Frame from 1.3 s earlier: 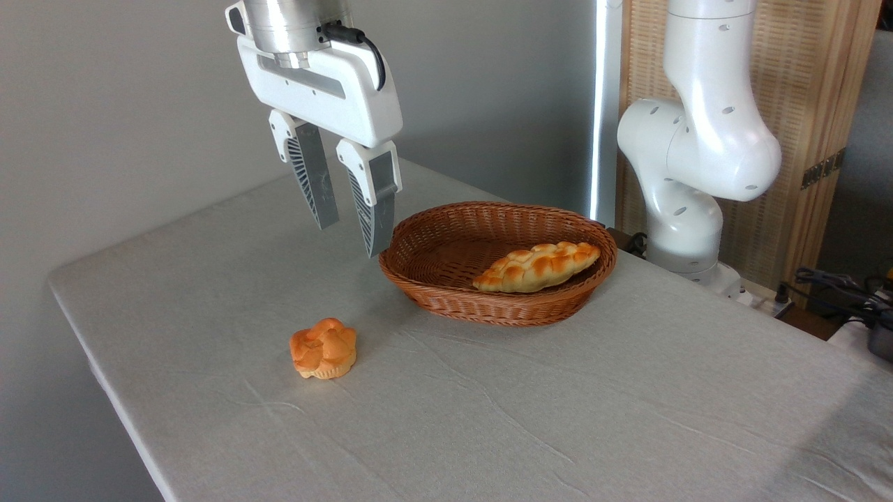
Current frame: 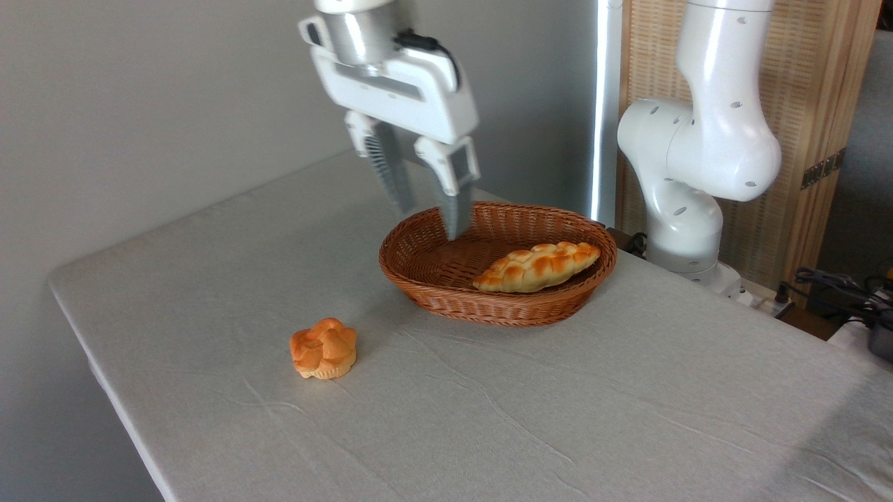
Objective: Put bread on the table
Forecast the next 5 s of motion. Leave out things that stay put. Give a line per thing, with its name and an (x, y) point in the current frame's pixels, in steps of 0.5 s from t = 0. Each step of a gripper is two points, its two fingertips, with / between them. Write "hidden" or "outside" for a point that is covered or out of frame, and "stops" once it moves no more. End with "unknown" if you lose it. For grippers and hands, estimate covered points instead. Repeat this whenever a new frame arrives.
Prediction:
braided bread loaf: (537, 268) (537, 268) (536, 266) (534, 264) (534, 266) (525, 260) (486, 235) (453, 263) (425, 327) (396, 390) (402, 421)
robot gripper: (407, 212)/(458, 237) (485, 233)/(527, 257) (516, 256)/(555, 281) (520, 264)/(555, 290) (520, 265)/(549, 287) (514, 261)/(534, 276) (474, 235)/(495, 247) (439, 259)/(465, 275) (407, 317)/(439, 340) (375, 375)/(414, 405) (346, 368)/(395, 401)

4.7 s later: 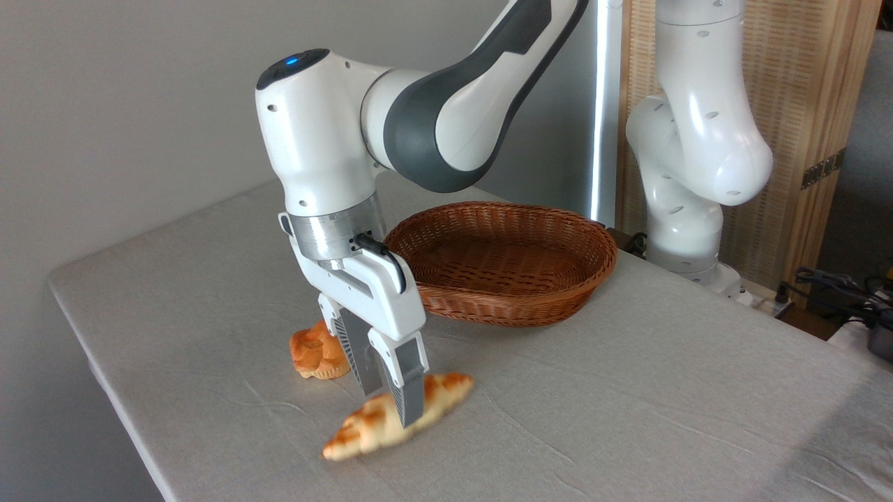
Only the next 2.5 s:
robot gripper: (373, 392)/(413, 424) (328, 351)/(384, 386) (343, 234)/(399, 264) (345, 233)/(399, 264) (341, 229)/(391, 259) (336, 226)/(384, 255)

